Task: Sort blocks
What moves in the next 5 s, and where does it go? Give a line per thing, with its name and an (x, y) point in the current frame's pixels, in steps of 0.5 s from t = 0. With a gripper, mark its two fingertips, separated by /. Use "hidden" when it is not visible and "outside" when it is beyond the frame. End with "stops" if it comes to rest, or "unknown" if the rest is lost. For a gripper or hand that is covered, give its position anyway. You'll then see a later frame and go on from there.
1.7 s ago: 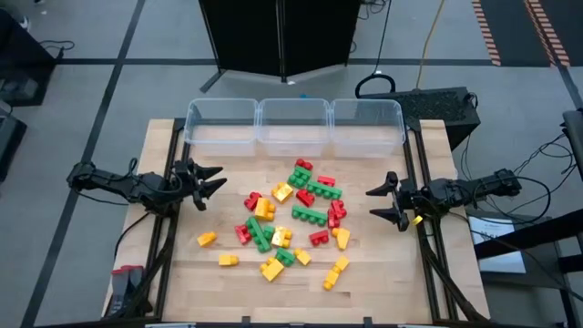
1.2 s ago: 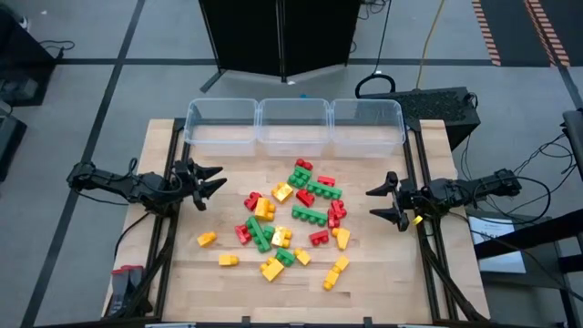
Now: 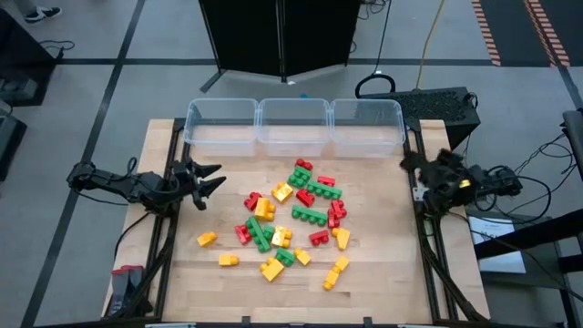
robot's right gripper: (421, 158)/(406, 150) (375, 175)/(370, 162) (351, 240)/(357, 223) (348, 244)/(357, 227) (343, 251)/(352, 229) (333, 250)/(341, 228) (329, 243)/(339, 222) (334, 243)/(346, 224) (337, 242)/(343, 232) (337, 240)/(341, 234) (339, 223)/(342, 218)

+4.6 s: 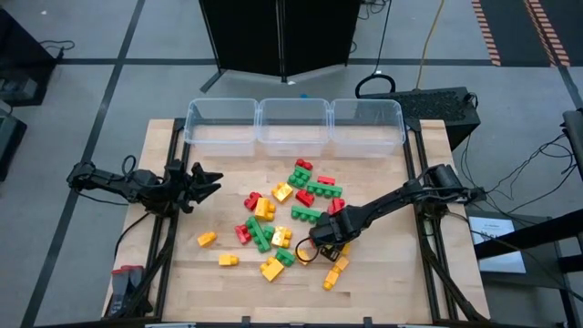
yellow sloped block: (343, 243) (344, 230) hidden hidden hidden hidden hidden (353, 132) stops
robot's right gripper: (337, 238)/(341, 232) (339, 217)/(343, 211) (349, 143)/(355, 139) (354, 114)/(363, 109) (318, 153)/(323, 142) (337, 239)/(335, 218) (342, 268)/(333, 248) (344, 275)/(336, 256) (343, 266)/(341, 260) (334, 245)/(333, 238) (355, 129)/(360, 123)

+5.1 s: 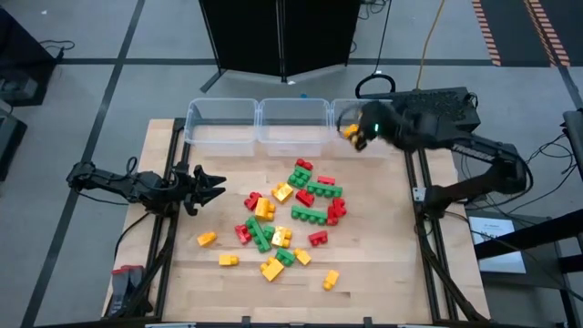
robot's right gripper: (363, 117)/(369, 113) (359, 122)/(364, 118) (350, 125)/(365, 116) (331, 169)/(335, 154) (330, 258)/(321, 239) (331, 284)/(319, 267) (331, 283)/(323, 270) (327, 271)/(324, 264) (320, 188)/(321, 181) (362, 107)/(367, 102) (361, 120)/(366, 116)

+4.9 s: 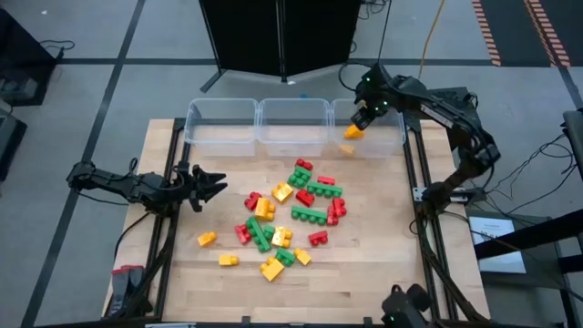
long green block: (323, 190) (323, 190) (323, 190) (323, 190) (326, 190) (328, 191) (324, 183) (298, 163) (267, 140) (237, 118) (236, 124)
robot's right gripper: (362, 117)/(366, 113) (353, 128)/(364, 118) (338, 142)/(343, 127) (315, 187)/(315, 168) (315, 200)/(315, 183) (316, 197)/(317, 190) (310, 186)/(312, 179) (249, 119)/(253, 111) (225, 103)/(229, 97) (229, 110)/(233, 105) (227, 111)/(231, 98)

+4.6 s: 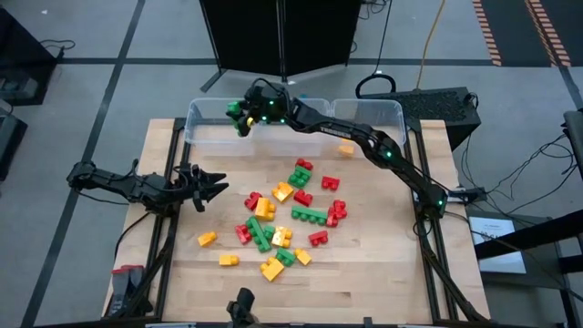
long green block: (236, 118) (236, 126) (235, 134) stops
red block: (330, 183) (330, 183) (330, 183) (330, 183) (329, 182) (318, 156) (304, 123) (293, 103) (290, 136) (279, 137) (276, 136)
robot's left gripper: (225, 177)/(227, 185) (225, 177)/(227, 185) (226, 178)/(227, 186) (226, 181)/(227, 189) (226, 181)/(227, 189) (226, 181)/(227, 188) (226, 181)/(227, 188) (226, 181)/(227, 188) (226, 181)/(227, 188) (229, 188)/(230, 190) (212, 197)/(212, 197)
robot's right gripper: (227, 111)/(233, 103) (237, 117)/(237, 103) (312, 182)/(312, 165) (327, 187)/(331, 171) (325, 187)/(330, 172) (327, 192)/(330, 185) (297, 156)/(300, 149) (290, 109)/(295, 104) (288, 128)/(298, 116) (293, 114)/(301, 102) (302, 108)/(309, 98)

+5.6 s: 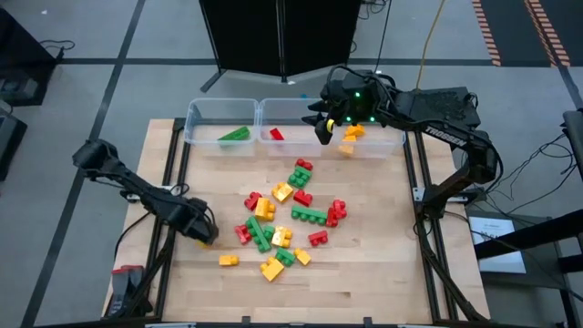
small yellow block: (207, 239) hidden hidden hidden (275, 220) (275, 220) (275, 220) (275, 220) (277, 218) (288, 213) (290, 213)
small yellow block: (229, 261) (229, 261) (229, 261) (229, 261) (229, 261) (229, 261) (236, 258) (244, 255) (250, 253) (255, 255) (256, 255)
red block: (242, 234) (242, 234) (246, 238) (251, 244) (251, 244) (251, 244) (253, 243) (255, 241) (260, 240) (277, 242) (281, 242)
long green block: (258, 234) (258, 234) (263, 234) (278, 234) (278, 234) (278, 234) (278, 234) (278, 234) (280, 235) (293, 238) (296, 239)
small green block: (268, 233) (268, 233) (274, 232) (296, 225) (298, 224) (298, 224) (298, 224) (298, 224) (299, 225) (306, 230) (307, 231)
square yellow block: (281, 237) (281, 237) (284, 238) (294, 241) (294, 241) (294, 241) (294, 241) (294, 241) (297, 242) (310, 246) (312, 247)
square yellow block: (265, 209) (265, 209) (270, 208) (281, 206) (281, 206) (281, 206) (281, 206) (281, 206) (282, 205) (285, 200) (285, 200)
red block: (319, 238) (319, 238) (319, 238) (319, 238) (319, 238) (319, 238) (319, 238) (319, 238) (321, 238) (331, 239) (332, 240)
square green block: (284, 257) (284, 257) (284, 257) (284, 257) (284, 257) (284, 257) (284, 257) (284, 257) (287, 259) (301, 270) (303, 272)
small yellow block: (302, 256) (302, 256) (303, 256) (303, 258) (303, 258) (303, 258) (303, 258) (303, 258) (305, 259) (312, 265) (313, 266)
robot's left gripper: (193, 233)/(193, 233) (206, 245)/(206, 245) (235, 226)/(235, 226) (269, 211)/(269, 211) (223, 215)/(223, 215) (192, 252)/(192, 252) (207, 262)/(207, 262) (222, 263)/(222, 263) (243, 243)/(243, 243) (284, 219)/(284, 219) (256, 170)/(256, 170)
robot's right gripper: (302, 118)/(308, 108) (302, 120)/(308, 110) (304, 126)/(309, 116) (305, 128)/(311, 118) (305, 128)/(310, 118) (305, 128)/(310, 118) (305, 128)/(310, 118) (307, 131)/(311, 120) (304, 145)/(306, 134) (305, 150)/(308, 138) (339, 159)/(341, 148)

